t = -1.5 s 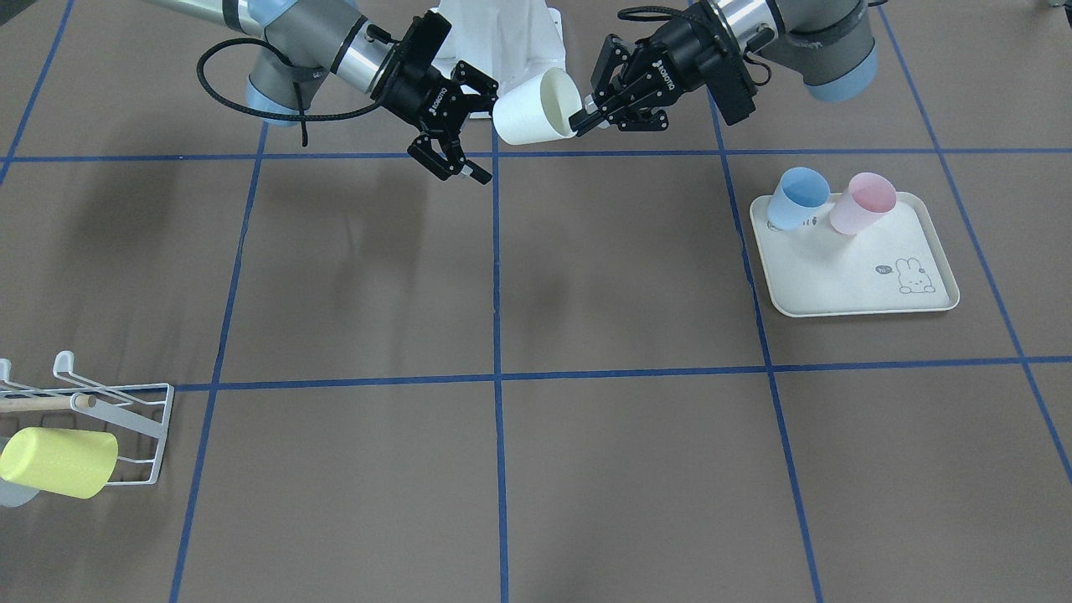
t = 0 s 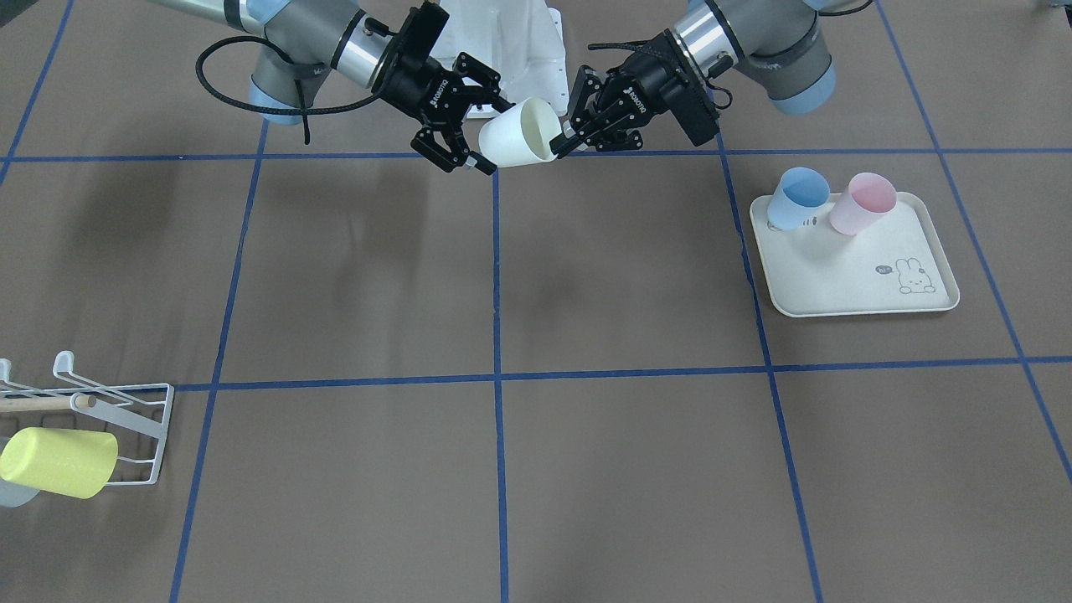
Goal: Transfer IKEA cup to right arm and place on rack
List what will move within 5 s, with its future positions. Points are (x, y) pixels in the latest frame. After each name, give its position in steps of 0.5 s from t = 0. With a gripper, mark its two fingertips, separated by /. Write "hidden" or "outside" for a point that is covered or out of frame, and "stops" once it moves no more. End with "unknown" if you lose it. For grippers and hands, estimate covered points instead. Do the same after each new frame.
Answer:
white cup: (519, 134) (518, 132) (516, 129) (517, 125) (509, 136) (488, 171) (436, 208) (348, 247) (233, 281) (58, 298) (5, 299)
robot's left gripper: (557, 151)/(556, 150) (553, 147)/(552, 147) (553, 146)/(552, 146) (553, 144)/(552, 144) (571, 157)/(545, 128) (610, 170)/(571, 129) (696, 188)/(655, 150) (838, 203)/(787, 167) (920, 205)/(864, 170) stops
robot's right gripper: (518, 119)/(494, 168) (518, 117)/(495, 167) (519, 118)/(497, 165) (521, 120)/(504, 157) (519, 121)/(503, 158) (504, 149)/(482, 184) (463, 216)/(433, 243) (391, 260)/(359, 280) (238, 282)/(203, 295) (27, 294)/outside outside

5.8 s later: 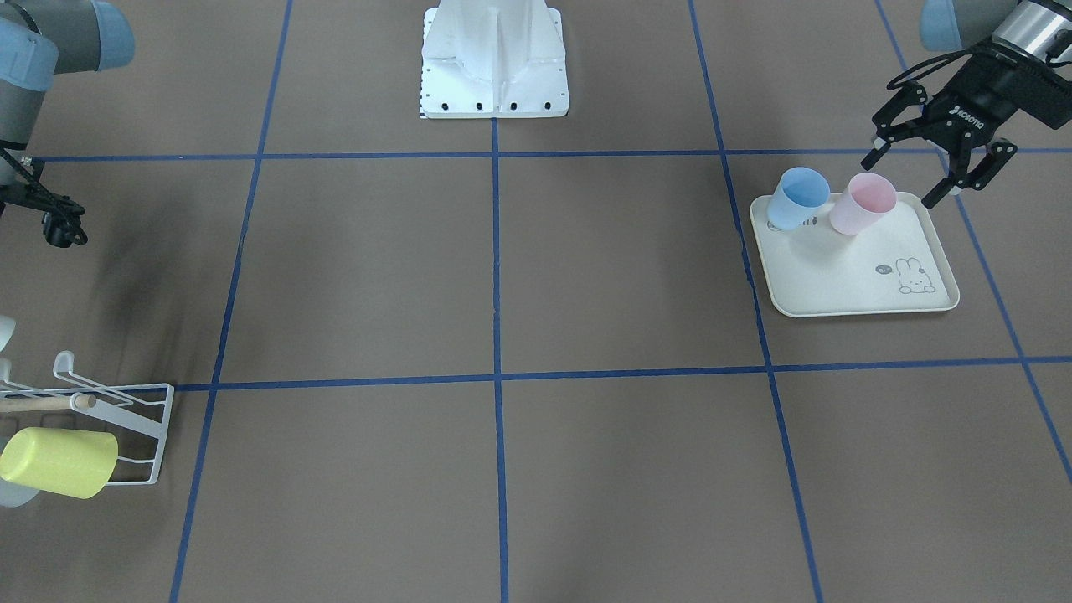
white cup: (2, 332) (5, 356) (17, 365) (21, 373) stops
robot's left gripper: (924, 204)/(867, 169) (924, 203)/(868, 168) (924, 203)/(868, 168) (924, 204)/(867, 169) (924, 204)/(868, 169) (927, 205)/(870, 170) (931, 208)/(872, 174) (940, 214)/(880, 187) (944, 207)/(884, 188) (939, 213)/(881, 196) (927, 217)/(880, 202)
robot's right gripper: outside outside outside outside outside (92, 337)/(48, 362) (222, 301)/(154, 327) (324, 257)/(262, 290) (365, 203)/(312, 244) (378, 197)/(325, 238) (379, 199)/(327, 239)

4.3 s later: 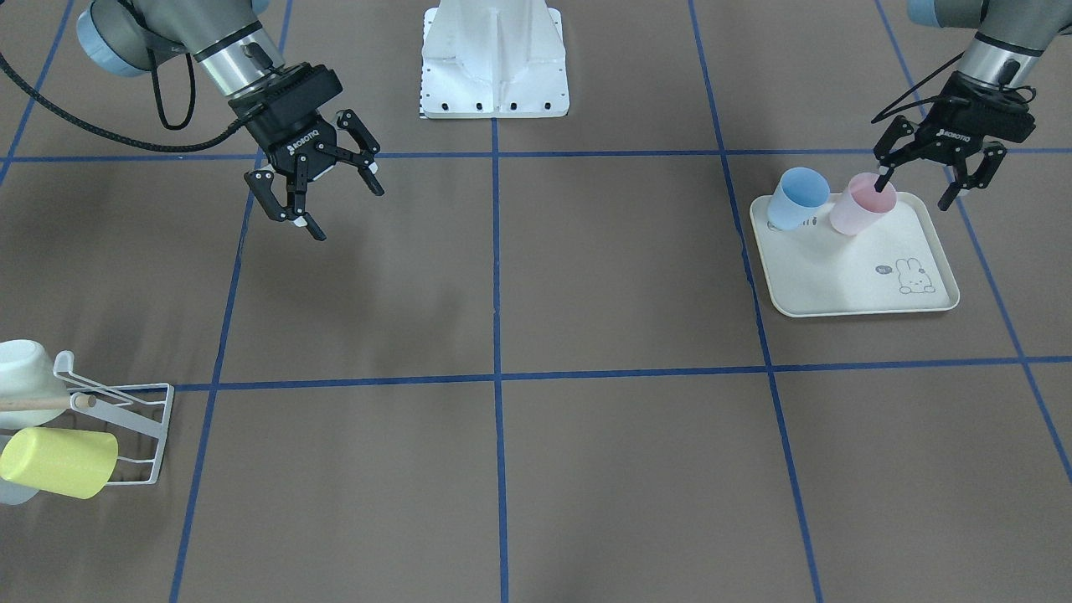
pink cup: (863, 203) (863, 203) (863, 203) (863, 203) (860, 200) (843, 189) (793, 161) (744, 132) (637, 117) (534, 116) (510, 120)
robot's left gripper: (941, 209)/(881, 192) (933, 217)/(882, 201) (907, 217)/(884, 210) (898, 215)/(884, 210) (889, 211)/(888, 211) (905, 192)/(903, 192) (913, 148)/(911, 147) (800, 137)/(798, 136) (621, 130)/(620, 128) (560, 133)/(558, 132) (543, 134)/(542, 133)
robot's right gripper: (376, 197)/(323, 238) (378, 198)/(326, 239) (379, 199)/(327, 239) (379, 201)/(327, 241) (386, 200)/(335, 240) (419, 195)/(373, 238) (435, 192)/(392, 236) (468, 174)/(433, 222) (496, 143)/(468, 193) (505, 127)/(481, 178) (507, 124)/(483, 175)

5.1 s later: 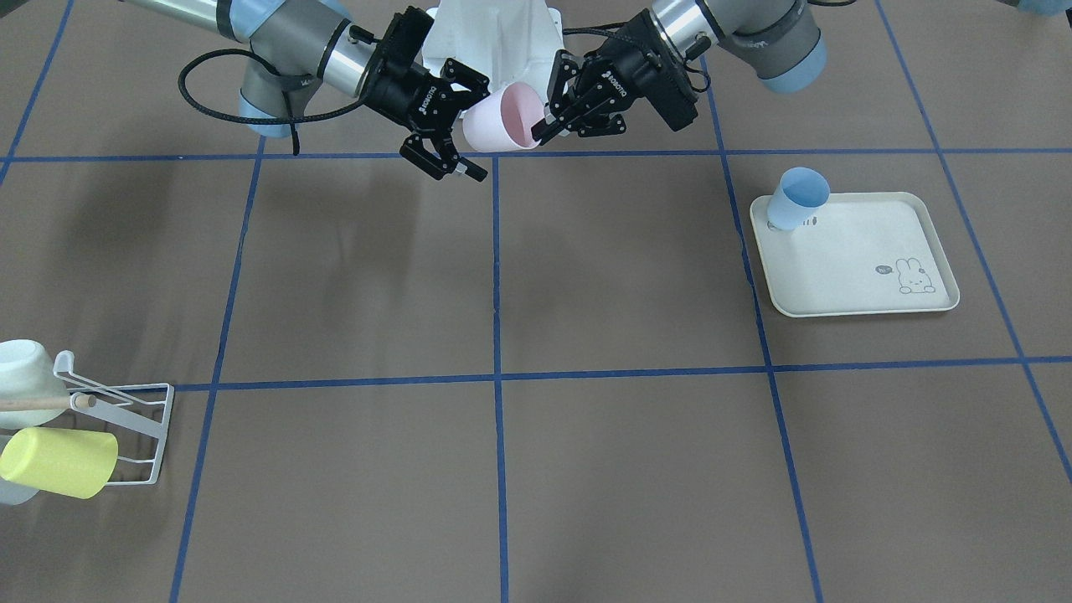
pink cup: (504, 121) (505, 124) (505, 127) (500, 142) (473, 200) (432, 255) (357, 302) (257, 320) (154, 334) (84, 343) (29, 350)
robot's left gripper: (540, 137)/(539, 136) (537, 146)/(536, 145) (542, 149)/(540, 148) (553, 156)/(534, 138) (619, 182)/(574, 144) (718, 190)/(671, 155) (802, 194)/(750, 161) stops
robot's right gripper: (508, 123)/(485, 174) (511, 118)/(489, 169) (512, 127)/(496, 165) (510, 129)/(494, 166) (492, 172)/(473, 207) (440, 245)/(412, 275) (350, 296)/(314, 323) (234, 324)/(204, 352) (69, 335)/(61, 360) outside outside

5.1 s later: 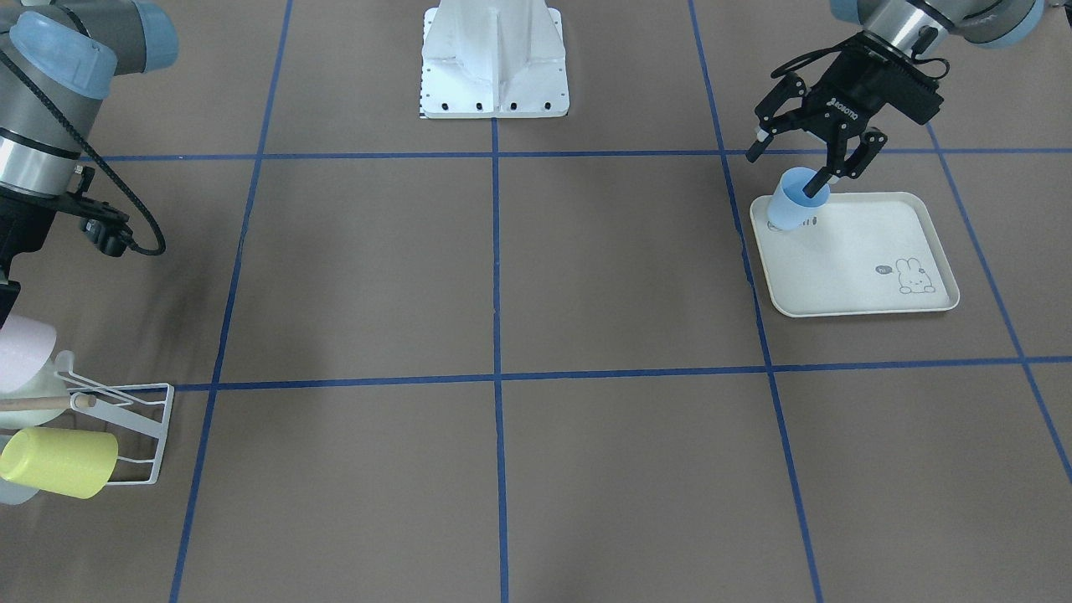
pink cup: (15, 352) (22, 352) (28, 353) (35, 353) (41, 352) (47, 351) (56, 352) (76, 364) (86, 370) stops
robot's left gripper: (806, 193)/(753, 161) (806, 194)/(753, 161) (806, 194)/(752, 161) (805, 194)/(752, 161) (804, 194)/(752, 162) (803, 195)/(751, 162) (803, 195)/(750, 163) (803, 195)/(750, 163) (804, 195)/(751, 163) (825, 197)/(770, 167) (868, 205)/(809, 182)
robot's right gripper: outside outside outside outside outside outside/(7, 363) outside/(11, 368) (0, 337)/(16, 369) (6, 332)/(22, 367) (80, 315)/(61, 341) (215, 286)/(156, 306)

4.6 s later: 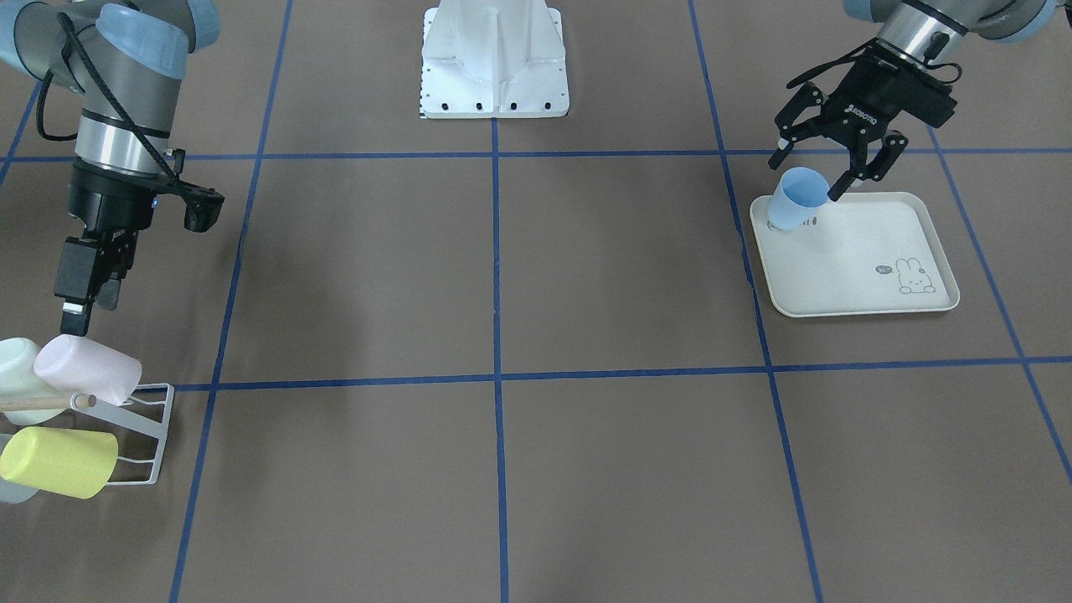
blue cup: (797, 198) (797, 198) (797, 198) (797, 198) (797, 198) (797, 198) (788, 195) (780, 192) (736, 168) (660, 125) (608, 95)
robot's left gripper: (830, 197)/(775, 168) (871, 206)/(812, 184) (877, 218)/(818, 201) (854, 212)/(799, 195) (857, 207)/(803, 192) (835, 208)/(800, 200) (816, 206)/(814, 206) (818, 204)/(817, 203) (752, 187)/(751, 187) (672, 143)/(670, 142) (623, 121)/(622, 120)
robot's right gripper: (95, 312)/(69, 336) (233, 281)/(171, 301) (346, 236)/(281, 259) (424, 188)/(371, 223) (448, 167)/(401, 207) (448, 173)/(401, 213) (448, 175)/(401, 214) (456, 171)/(409, 211) (484, 160)/(442, 201) (510, 138)/(479, 184) (518, 127)/(492, 174)

